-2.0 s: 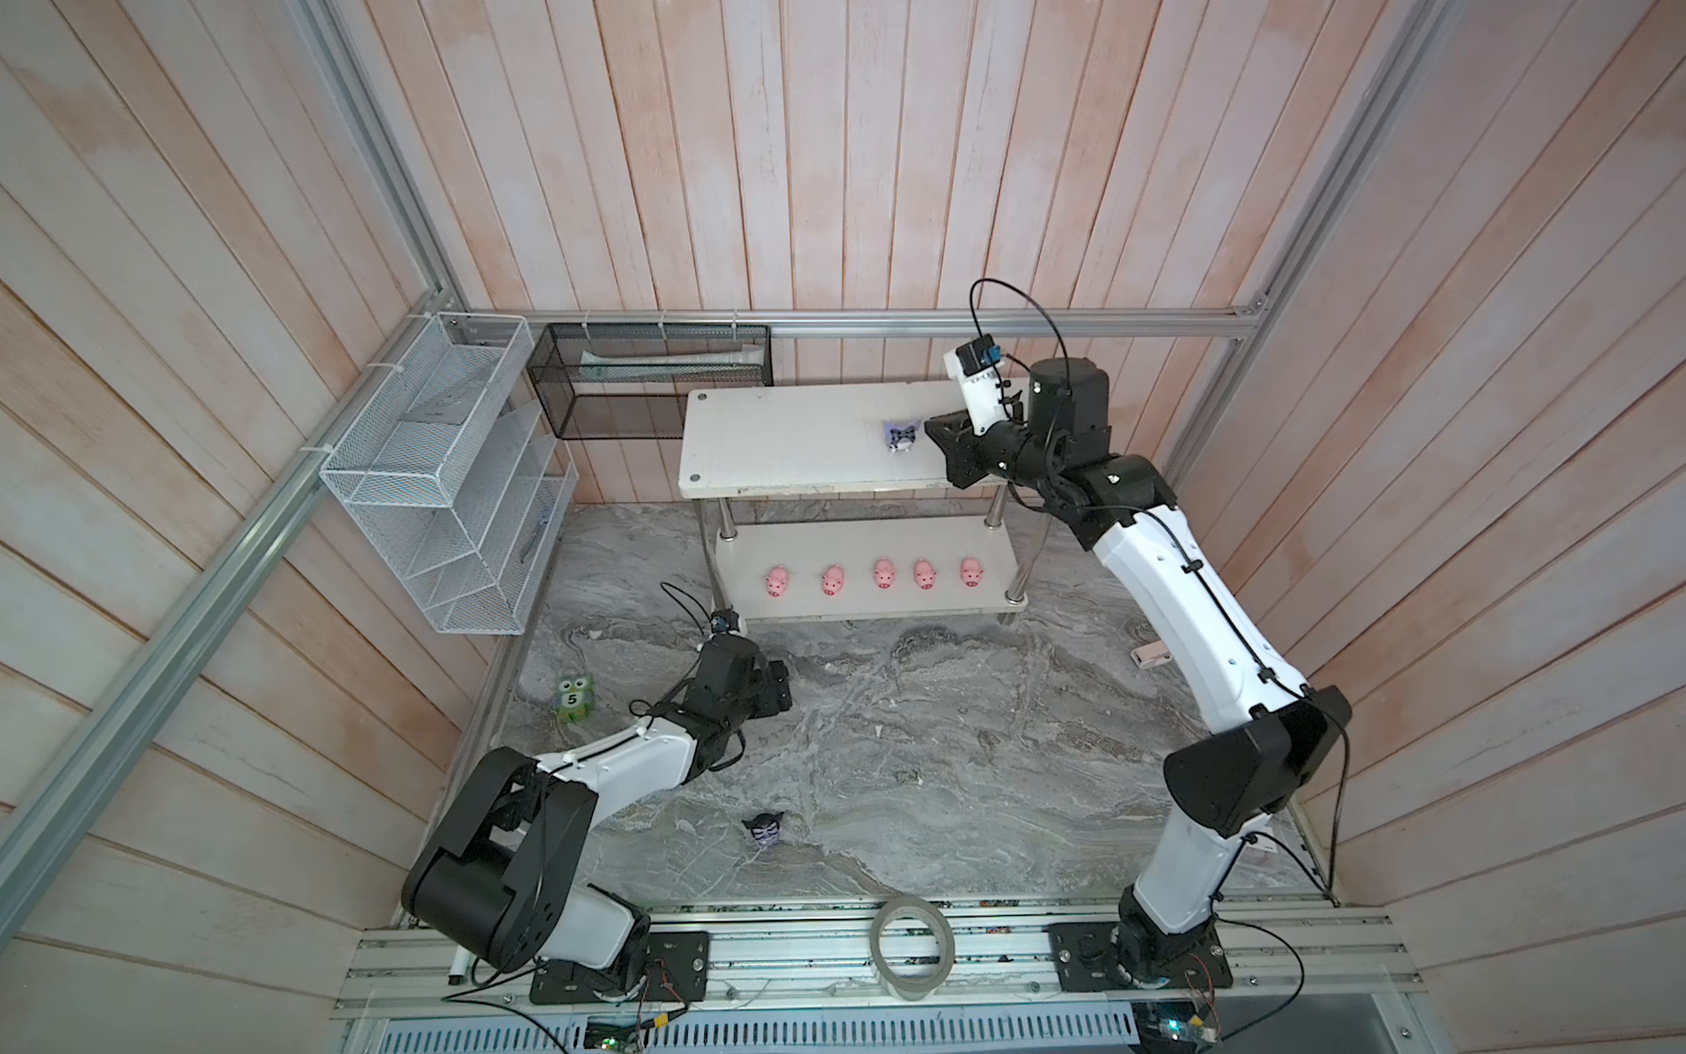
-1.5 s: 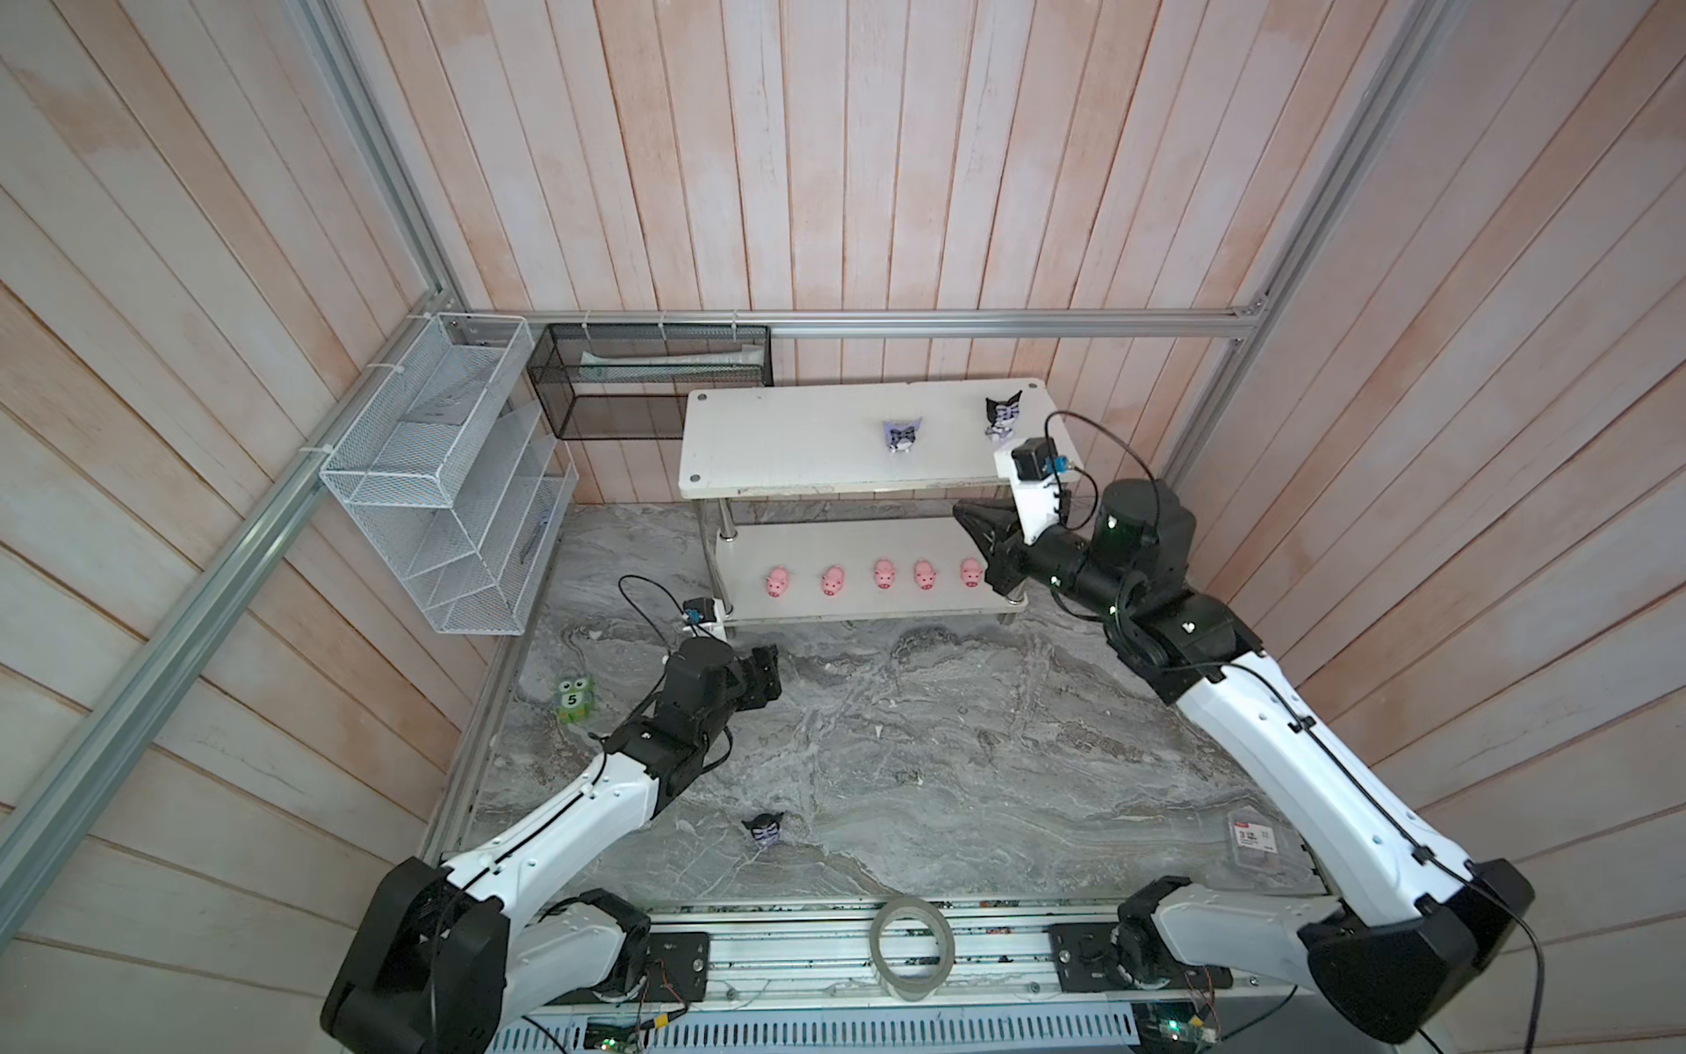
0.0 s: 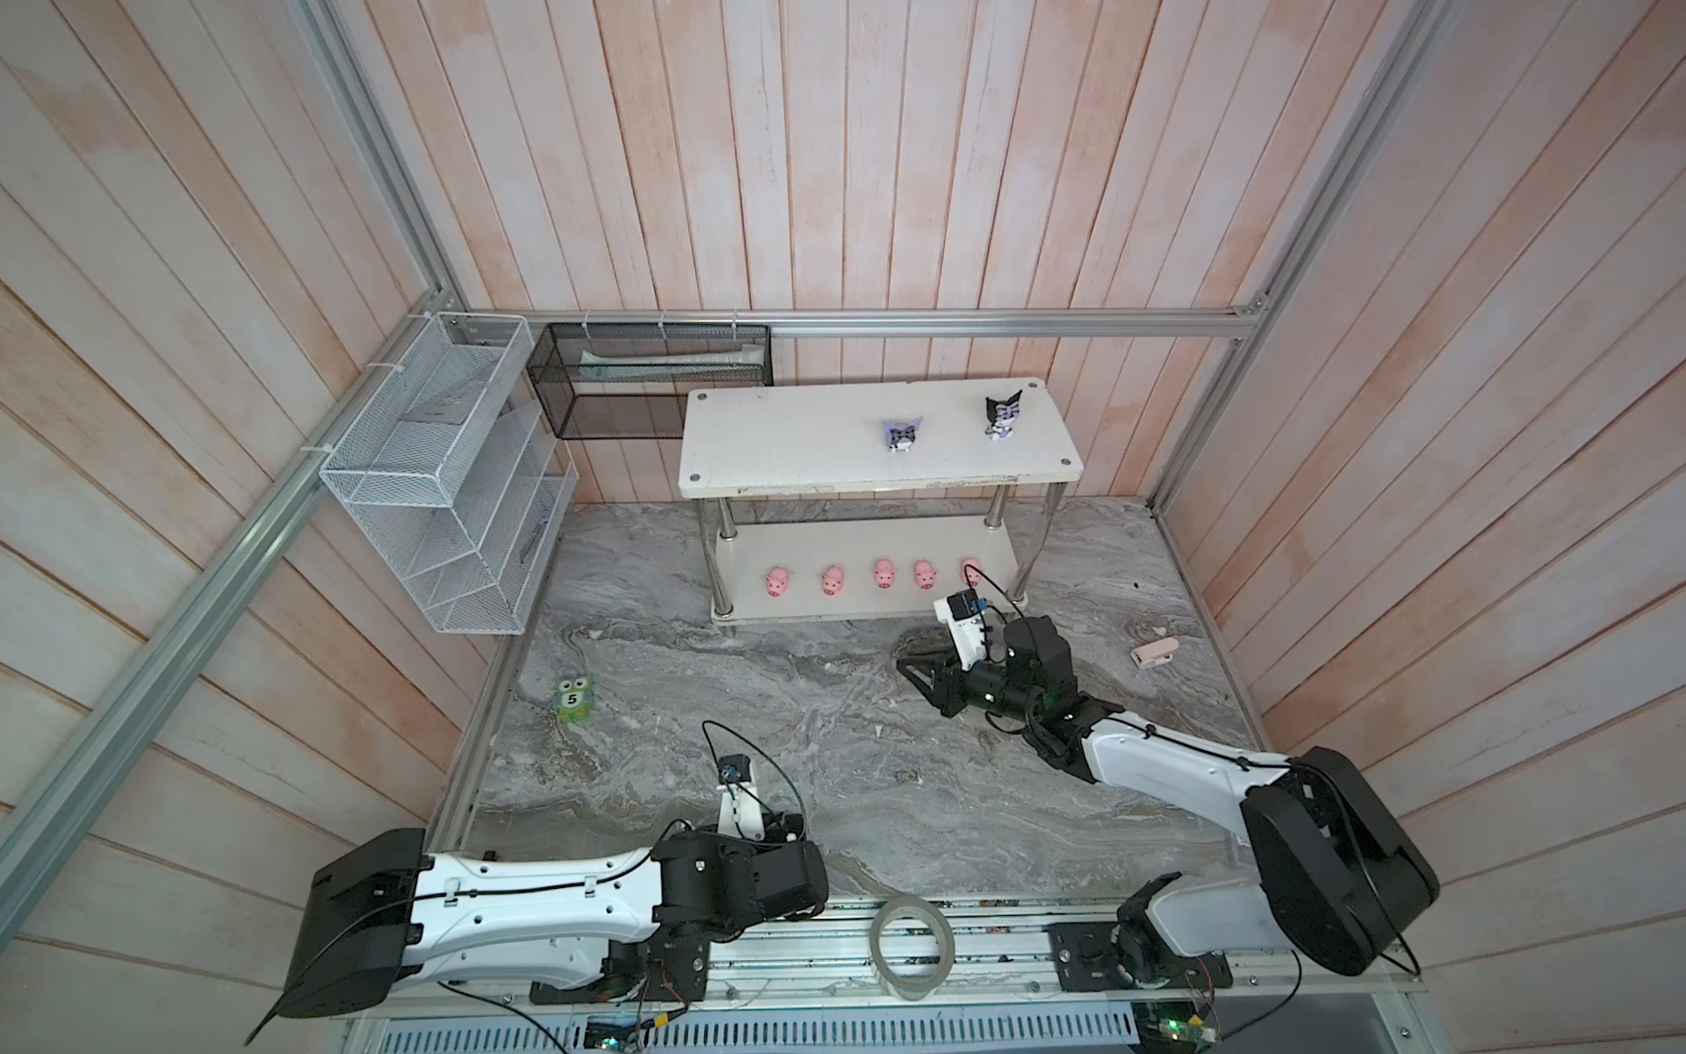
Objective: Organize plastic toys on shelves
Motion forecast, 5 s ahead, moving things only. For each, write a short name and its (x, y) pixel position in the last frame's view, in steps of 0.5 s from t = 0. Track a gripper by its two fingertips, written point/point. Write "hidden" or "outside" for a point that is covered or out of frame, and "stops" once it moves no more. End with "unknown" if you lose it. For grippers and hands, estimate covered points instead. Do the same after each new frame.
robot's left gripper: (737, 828)/(797, 821) (738, 832)/(797, 825) (743, 828)/(793, 819) (746, 824)/(787, 817) (750, 824)/(781, 819) (758, 816)/(782, 814) (778, 792)/(801, 794) (791, 691)/(815, 697) (800, 584)/(824, 594) (795, 473)/(818, 485) (787, 437)/(808, 449)
robot's right gripper: (898, 664)/(907, 658) (893, 675)/(901, 669) (889, 676)/(897, 671) (891, 675)/(899, 671) (891, 676)/(898, 673) (887, 677)/(894, 674) (886, 677)/(892, 674) (887, 674)/(894, 671) (893, 690)/(900, 686) stops

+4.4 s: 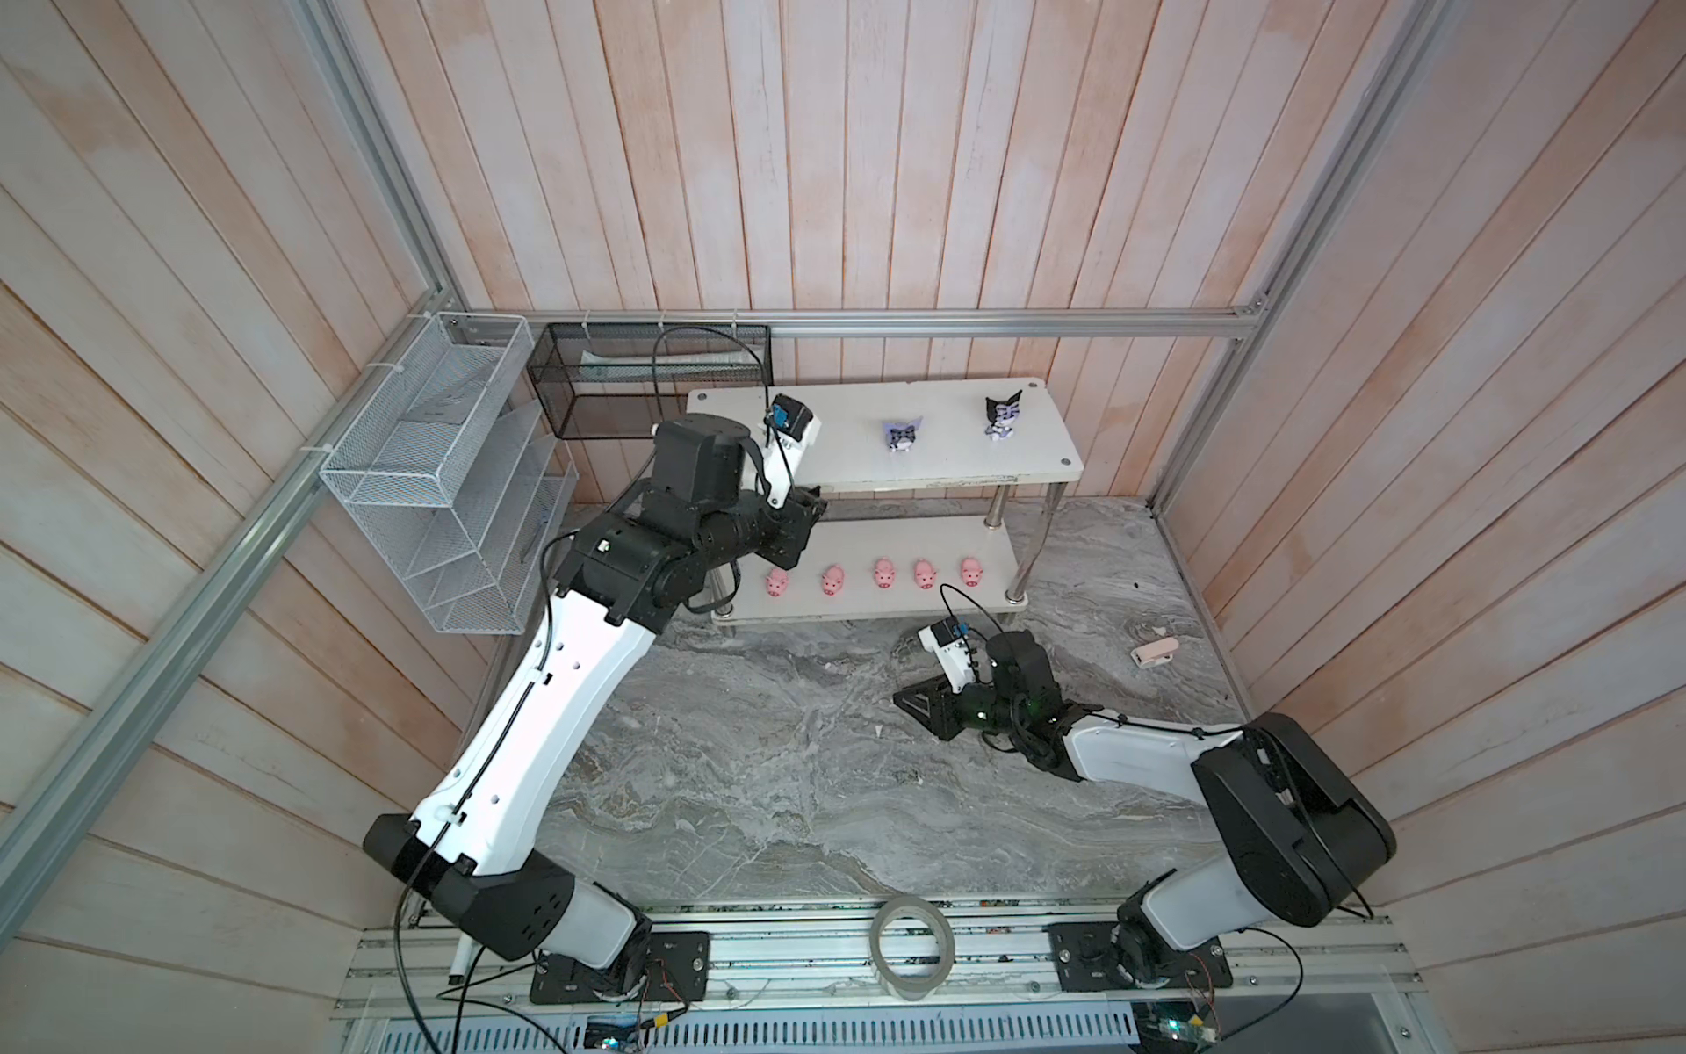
robot's left gripper: (799, 494)/(823, 506) (787, 435)/(809, 447) (781, 442)/(802, 453) (780, 437)/(800, 448) (781, 433)/(801, 444) (780, 435)/(800, 446) (774, 432)/(799, 446) (774, 431)/(796, 444) (765, 440)/(803, 459) (763, 445)/(792, 459) (757, 442)/(786, 456)

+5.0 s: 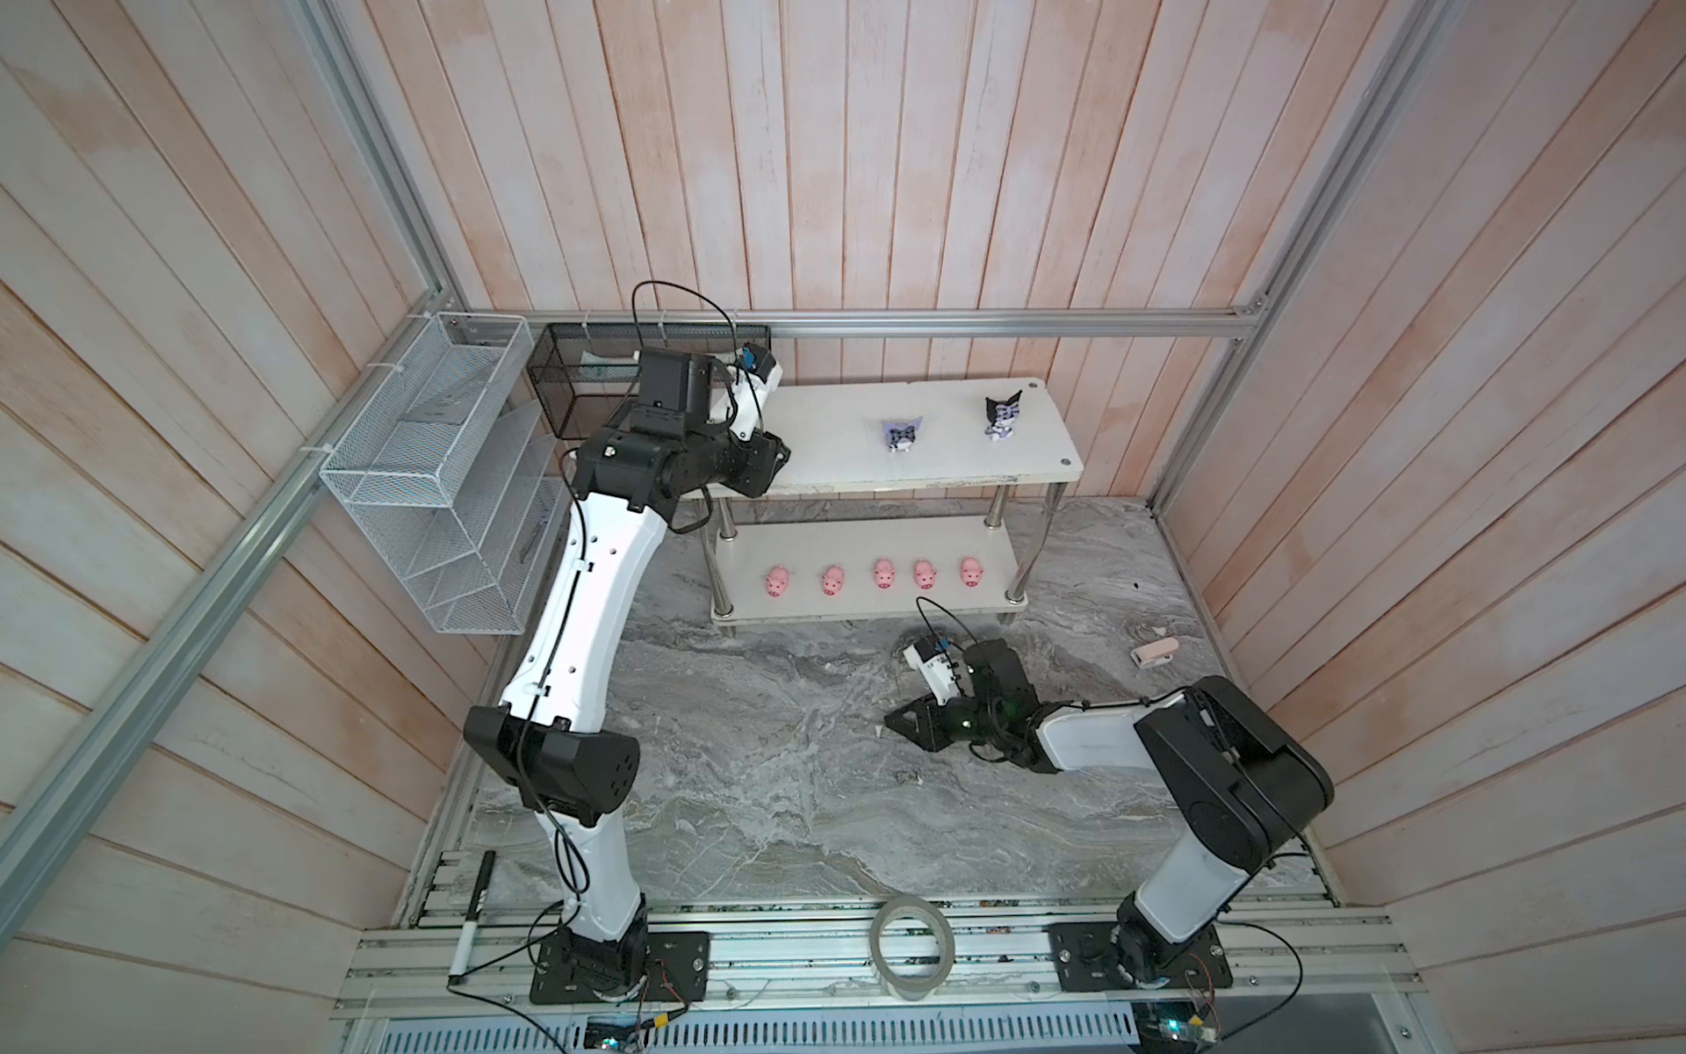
robot's left gripper: (757, 442)/(786, 456) (791, 531)/(824, 551) (780, 712)/(810, 726) (792, 770)/(820, 783) (794, 796)/(821, 809) (792, 799)/(819, 813) (792, 798)/(819, 813) (789, 791)/(822, 810) (795, 793)/(822, 809) (788, 790)/(809, 804) (781, 792)/(808, 811)

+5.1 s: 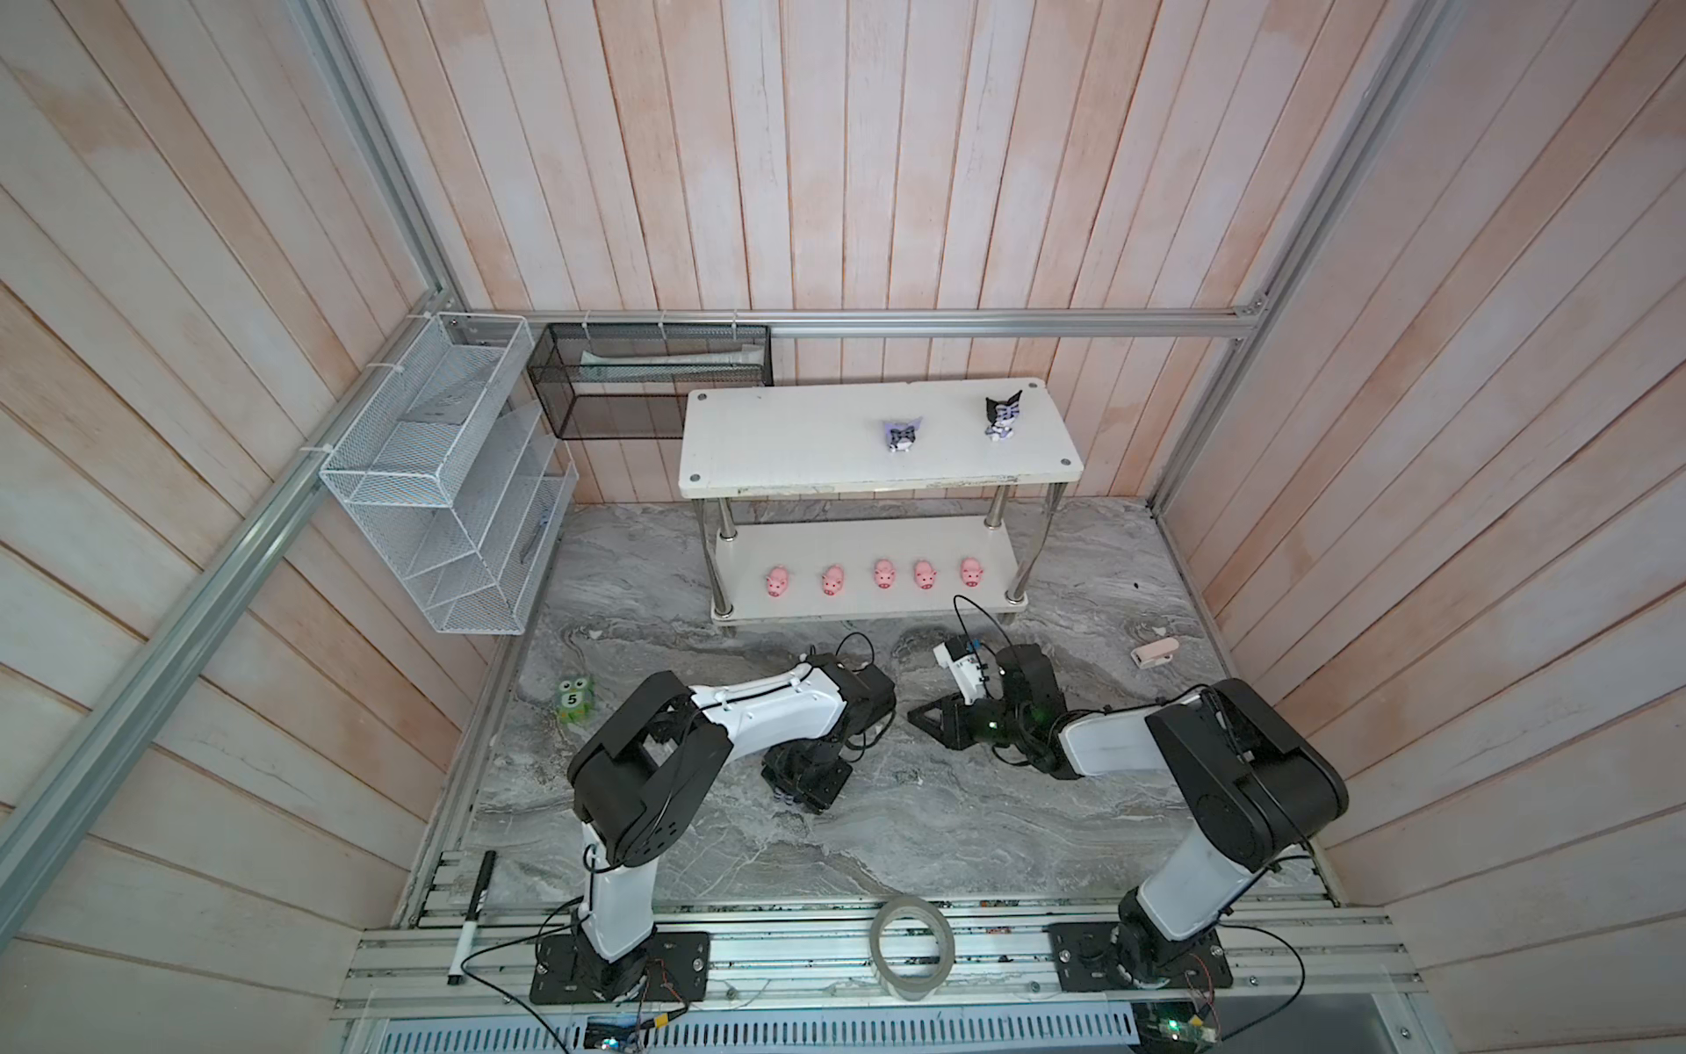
robot's left gripper: (780, 791)/(808, 811) (780, 790)/(811, 812) (789, 789)/(823, 813) (814, 743)/(852, 764) (768, 743)/(812, 750) (754, 776)/(789, 772) (763, 786)/(799, 780) (768, 791)/(799, 786) (774, 794)/(798, 789) (774, 795)/(788, 791) (771, 794)/(780, 791)
robot's right gripper: (909, 717)/(914, 715) (909, 719)/(915, 717) (910, 718)/(915, 717) (910, 720)/(915, 719) (894, 725)/(900, 723) (828, 761)/(830, 758) (820, 788)/(821, 786) stops

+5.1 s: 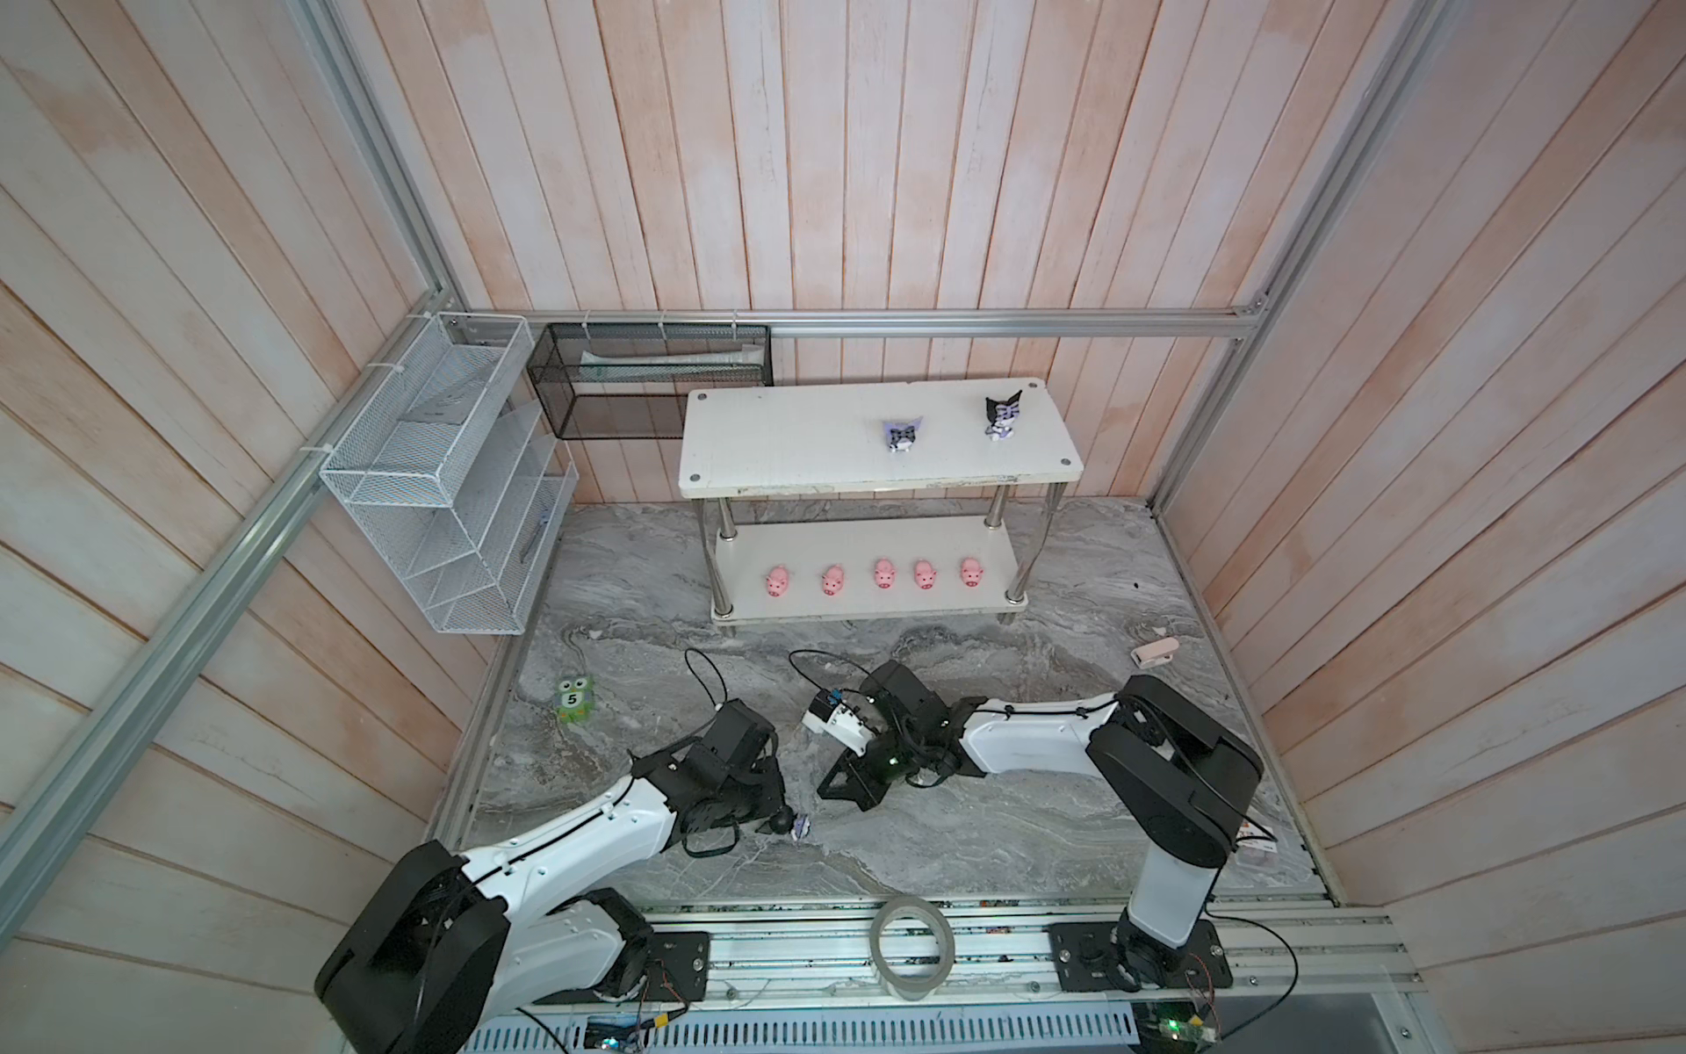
robot's left gripper: (771, 795)/(780, 792) (775, 793)/(776, 793) (767, 770)/(768, 770) (725, 727)/(726, 727) (696, 721)/(697, 720) (687, 716)/(688, 715) (686, 725)/(687, 724) (684, 730)/(687, 729) (673, 740)/(689, 732) (669, 733)/(699, 720) (664, 717)/(711, 697)
robot's right gripper: (820, 793)/(820, 793) (821, 792)/(821, 792) (822, 791)/(822, 791) (837, 781)/(837, 781) stops

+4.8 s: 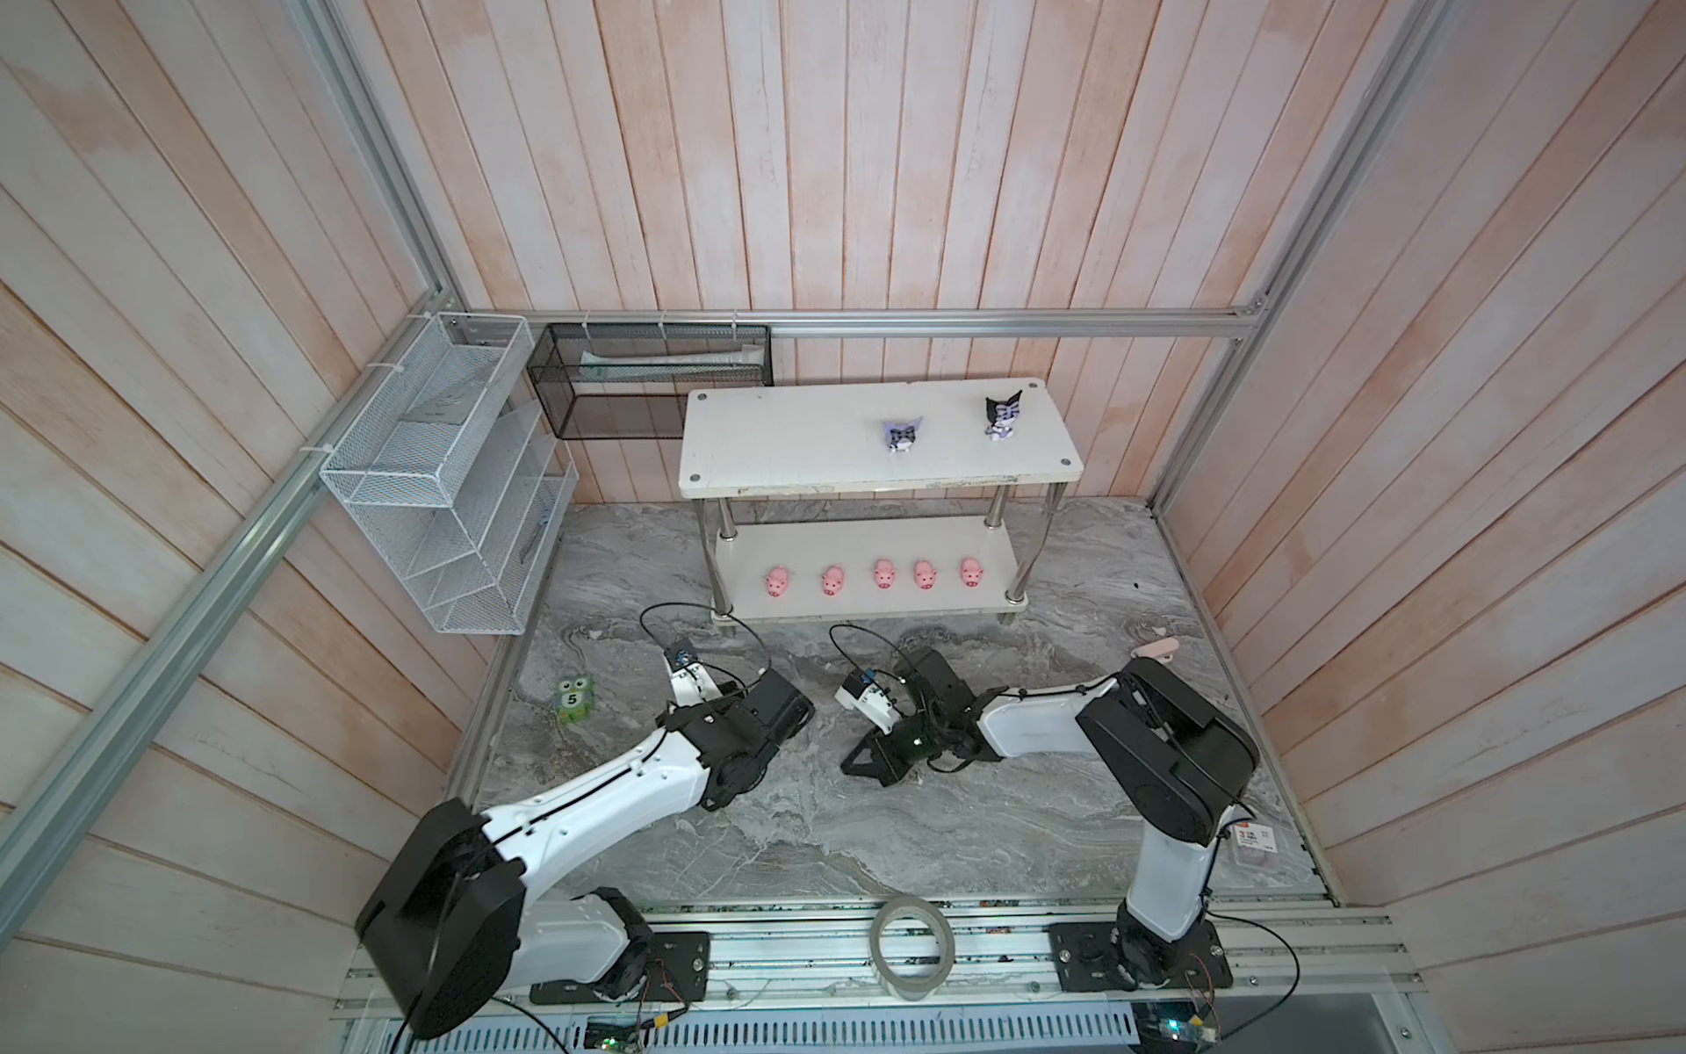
robot's left gripper: (668, 714)/(709, 694) (671, 720)/(720, 707) (680, 751)/(732, 739) (681, 755)/(731, 736) (691, 762)/(732, 744) (699, 770)/(727, 757) (706, 760)/(727, 750) (703, 755)/(725, 743) (681, 718)/(702, 704) (701, 717)/(720, 704) (709, 727)/(728, 715)
robot's right gripper: (843, 769)/(843, 769) (843, 770)/(843, 769) (846, 768)/(846, 768) (854, 761)/(854, 761) (854, 760)/(854, 760) (855, 760)/(855, 759) (856, 758)/(856, 758) (856, 758)/(856, 758) (814, 726)/(814, 726) (768, 725)/(768, 725) (752, 722)/(755, 719)

